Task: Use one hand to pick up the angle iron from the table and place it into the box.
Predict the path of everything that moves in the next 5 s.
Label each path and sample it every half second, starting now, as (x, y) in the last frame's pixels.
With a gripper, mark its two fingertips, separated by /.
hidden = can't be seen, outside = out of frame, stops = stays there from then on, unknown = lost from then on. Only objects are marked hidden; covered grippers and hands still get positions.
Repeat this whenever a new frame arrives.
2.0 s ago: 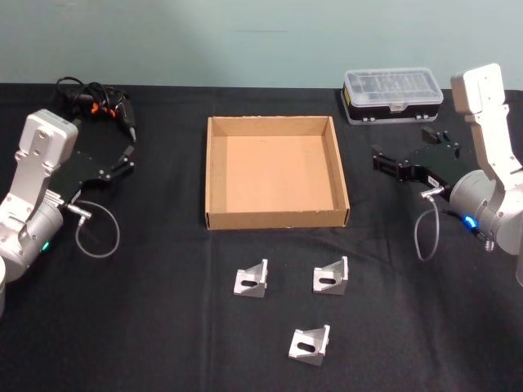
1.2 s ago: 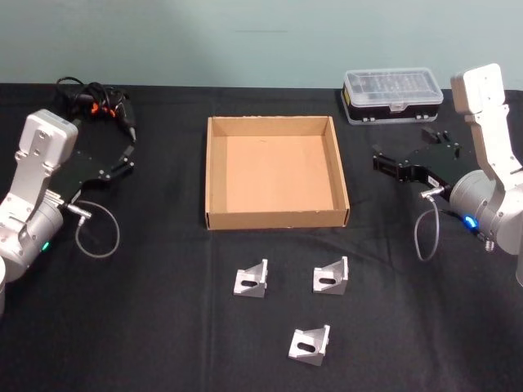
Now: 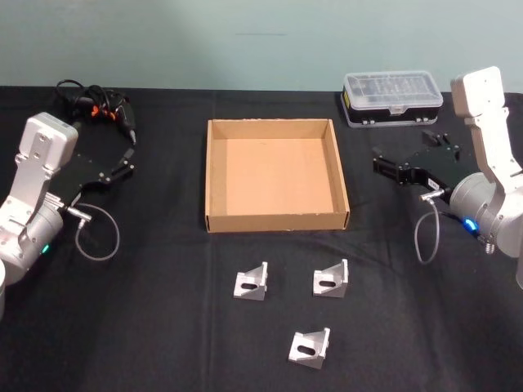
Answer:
robot's right gripper: (376, 153)/(423, 134) (379, 135)/(427, 115) (359, 123)/(404, 95) (357, 142)/(393, 106) (355, 193)/(380, 151) (357, 260)/(371, 211) (358, 286)/(368, 236) (363, 297)/(371, 248) (344, 296)/(352, 248) (333, 293)/(340, 245) (331, 299)/(337, 251)

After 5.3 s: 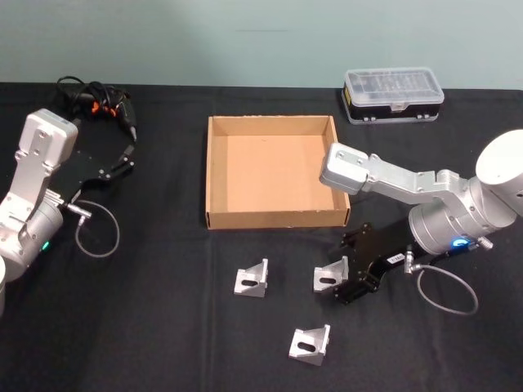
silver angle bracket: (331, 278) (323, 268) (315, 258) (306, 218) (298, 170) (288, 133) (279, 138) (278, 144) (277, 153) stops
robot's right gripper: (330, 297)/(335, 257) (330, 284)/(333, 263) (319, 276)/(323, 255) (294, 202)/(301, 183) (295, 152)/(307, 135) (281, 137)/(294, 123) (273, 142)/(286, 129) (273, 149)/(286, 136) (269, 153)/(289, 133) (269, 123)/(301, 95) (285, 108)/(319, 76)

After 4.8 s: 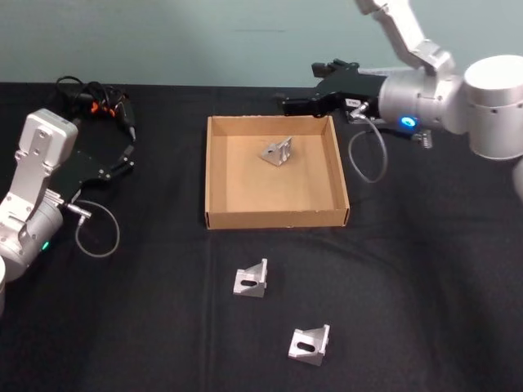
silver angle bracket: (252, 281) (252, 281) (252, 281) (252, 281) (252, 281) (252, 281) (252, 281) (252, 281) (252, 281) (256, 248) (259, 215)
robot's right gripper: (279, 103)/(314, 73) (289, 142)/(320, 105) (283, 221)/(304, 179) (269, 267)/(282, 219) (269, 283)/(280, 234) (263, 292)/(274, 244) (257, 297)/(268, 249) (255, 301)/(266, 254) (255, 303)/(266, 259) (255, 291)/(261, 268) (251, 272)/(257, 251)

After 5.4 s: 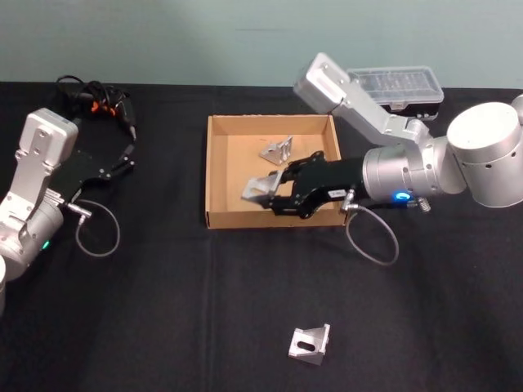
silver angle bracket: (262, 189) (277, 173) (288, 180) (292, 196) stops
robot's right gripper: (261, 207)/(271, 187) (278, 184)/(291, 166) (286, 188)/(299, 172) (286, 196)/(304, 173) (281, 192)/(309, 157) (286, 164)/(317, 126) (303, 205)/(329, 161) (306, 291)/(321, 239) (312, 335)/(322, 278) (322, 361)/(329, 302) (322, 366)/(328, 307)

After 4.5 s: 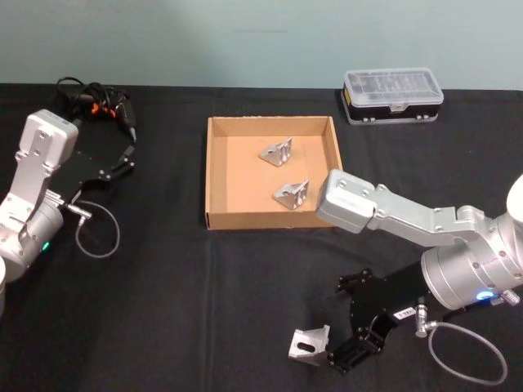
robot's right gripper: (322, 361)/(329, 302) (322, 366)/(328, 307) (318, 362)/(324, 304) (319, 367)/(324, 309) (314, 370)/(318, 312) (311, 374)/(316, 316) (312, 365)/(315, 319) (312, 346)/(313, 328) (315, 337)/(315, 335) (310, 337)/(311, 327) (307, 349)/(311, 313)

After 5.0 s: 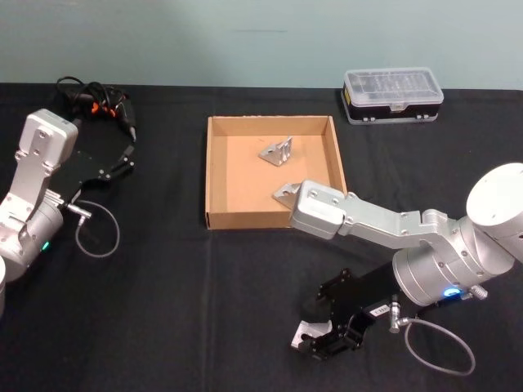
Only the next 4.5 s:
silver angle bracket: (312, 338) (312, 339) (313, 340) (313, 341) (307, 329) (302, 316) (294, 283) (275, 179) (254, 146) (248, 161)
robot's right gripper: (307, 349)/(311, 313) (313, 366)/(319, 309) (314, 369)/(321, 313) (312, 372)/(320, 317) (310, 363)/(316, 324) (312, 355)/(316, 329) (296, 296)/(302, 271) (275, 184)/(287, 163) (248, 154)/(261, 137) (242, 172)/(254, 156)

